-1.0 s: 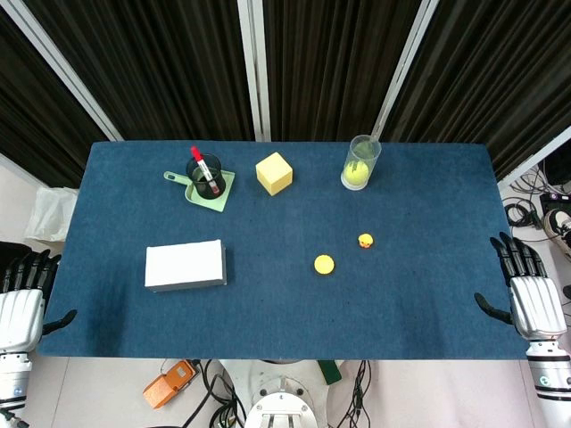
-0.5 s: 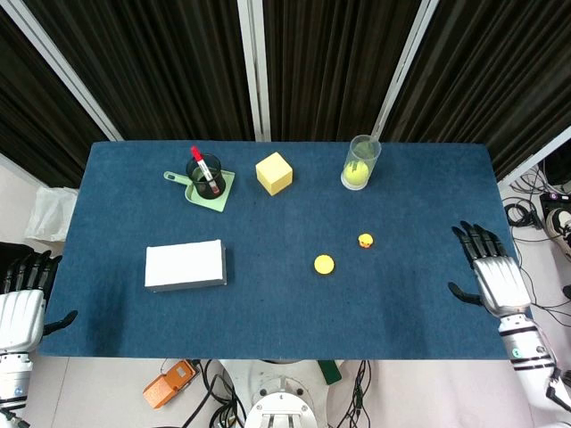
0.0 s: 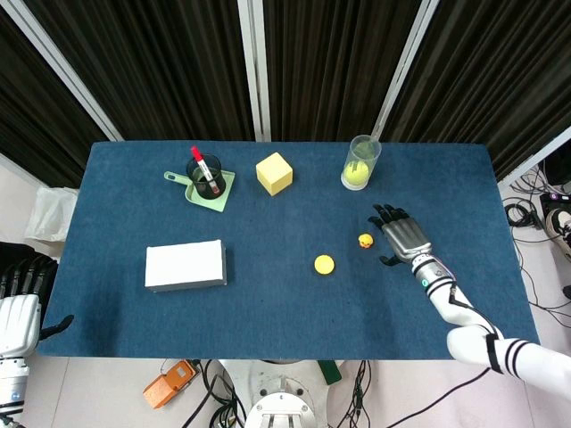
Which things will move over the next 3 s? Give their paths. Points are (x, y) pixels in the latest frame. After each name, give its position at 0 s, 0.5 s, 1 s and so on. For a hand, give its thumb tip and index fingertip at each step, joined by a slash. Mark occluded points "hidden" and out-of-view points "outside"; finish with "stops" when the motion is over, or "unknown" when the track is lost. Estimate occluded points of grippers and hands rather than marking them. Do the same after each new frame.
small yellow duck toy: (365, 241) (365, 241) (358, 241) (335, 256) (327, 262) stops
right robot hand: (381, 259)/(369, 218) (368, 251)/(362, 226) (361, 251)/(356, 228) (340, 265)/(330, 243) (331, 271)/(320, 251) (336, 263)/(316, 227) (434, 251)/(432, 202)

